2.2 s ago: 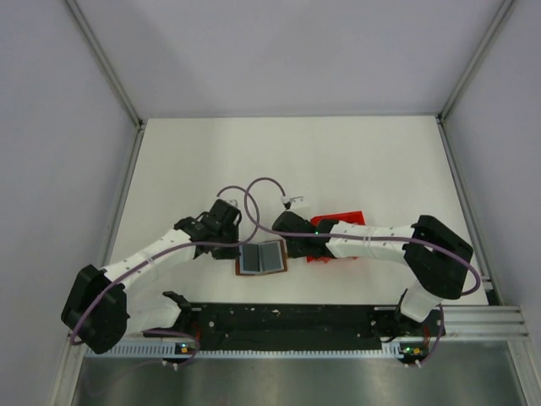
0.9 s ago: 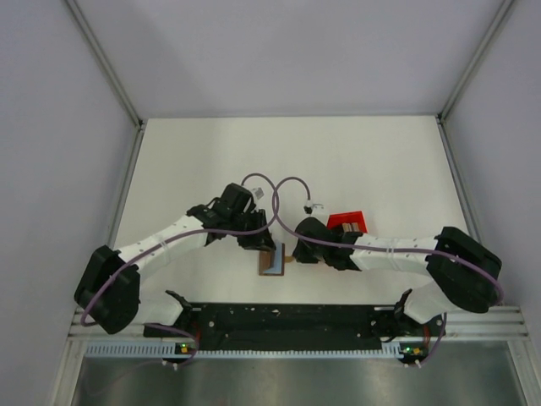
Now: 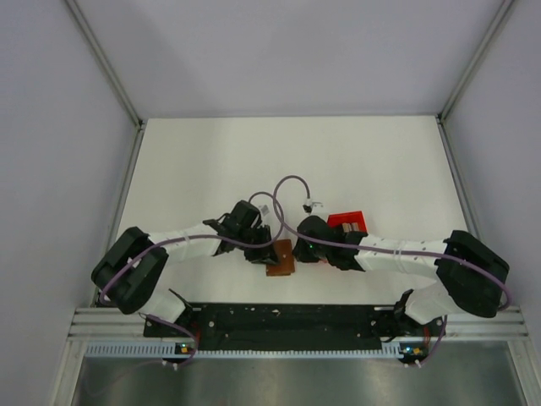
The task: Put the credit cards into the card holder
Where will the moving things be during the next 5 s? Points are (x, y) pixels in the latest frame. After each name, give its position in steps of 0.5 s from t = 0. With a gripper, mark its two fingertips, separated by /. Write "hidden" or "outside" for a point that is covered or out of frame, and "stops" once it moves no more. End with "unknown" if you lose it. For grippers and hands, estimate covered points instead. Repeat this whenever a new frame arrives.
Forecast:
robot's left gripper: (275, 263)/(279, 262) (268, 262)/(272, 261) (252, 256)/(269, 254) (250, 259)/(270, 260) (257, 256)/(275, 256) (260, 254)/(277, 255) (257, 259)/(274, 259) (260, 259)/(275, 259) (261, 259)/(271, 259) stops
robot's right gripper: (294, 252)/(294, 252) (281, 256)/(285, 256) (287, 237)/(294, 237) (297, 243)/(298, 243) (295, 253)/(297, 252) (293, 255)/(294, 255) (291, 259)/(292, 259) (291, 259)/(293, 258) (288, 259)/(290, 259) (289, 256)/(289, 256) (286, 253)/(286, 253)

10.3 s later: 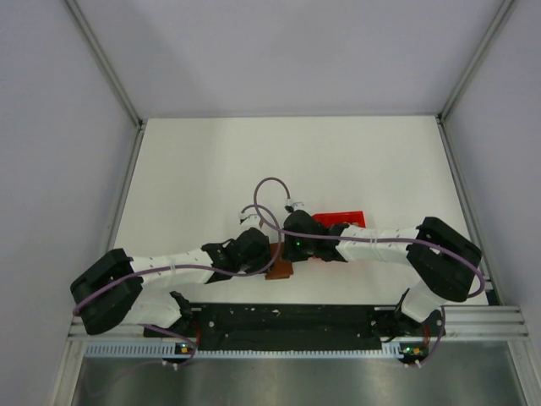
robot's left gripper: (264, 265)/(273, 265) (264, 265)/(273, 265) (263, 266)/(274, 266) (263, 266)/(273, 266) (263, 266)/(272, 266) (263, 266)/(272, 267) (262, 266)/(272, 267) (261, 267)/(271, 267) (254, 266)/(265, 266) (250, 261)/(264, 261) (255, 260)/(263, 259)
robot's right gripper: (283, 256)/(283, 256) (282, 256)/(283, 256) (282, 256)/(283, 256) (281, 255)/(282, 255) (280, 254)/(281, 254) (279, 253)/(280, 253) (278, 253)/(279, 252) (276, 254)/(277, 253) stops

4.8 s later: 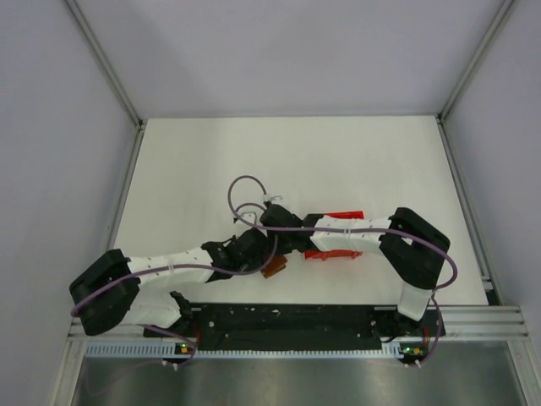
robot's right gripper: (273, 254)/(273, 253) (273, 253)/(274, 252) (290, 257)/(293, 256) (289, 250)/(291, 249) (286, 253)/(288, 252) (284, 249)/(286, 249) (280, 250)/(282, 250) (279, 251)/(282, 250) (279, 249)/(284, 249) (277, 248)/(280, 247) (276, 248)/(279, 247)

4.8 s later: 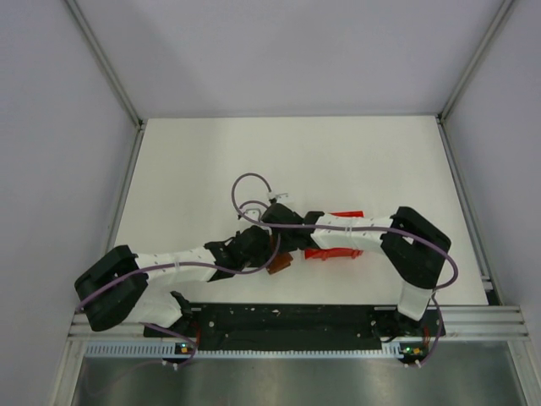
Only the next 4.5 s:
red plastic bin with cards: (336, 235) (336, 235) (336, 235) (336, 235) (336, 235) (336, 235) (335, 233) (334, 229) (330, 222) (324, 214)
robot's left gripper: (259, 255)/(272, 255) (259, 255)/(271, 255) (251, 259)/(266, 258) (251, 259)/(266, 258) (249, 261)/(265, 258) (243, 253)/(266, 248) (239, 250)/(264, 245) (238, 249)/(263, 244) (232, 244)/(258, 238) (208, 224)/(236, 215)
robot's right gripper: (277, 248)/(279, 247) (277, 249)/(279, 248) (275, 249)/(277, 248) (275, 248)/(277, 248) (281, 254)/(284, 254) (280, 258)/(296, 256) (305, 273)/(326, 272) (329, 258)/(352, 253) (325, 239)/(347, 231) (366, 199)/(397, 204)

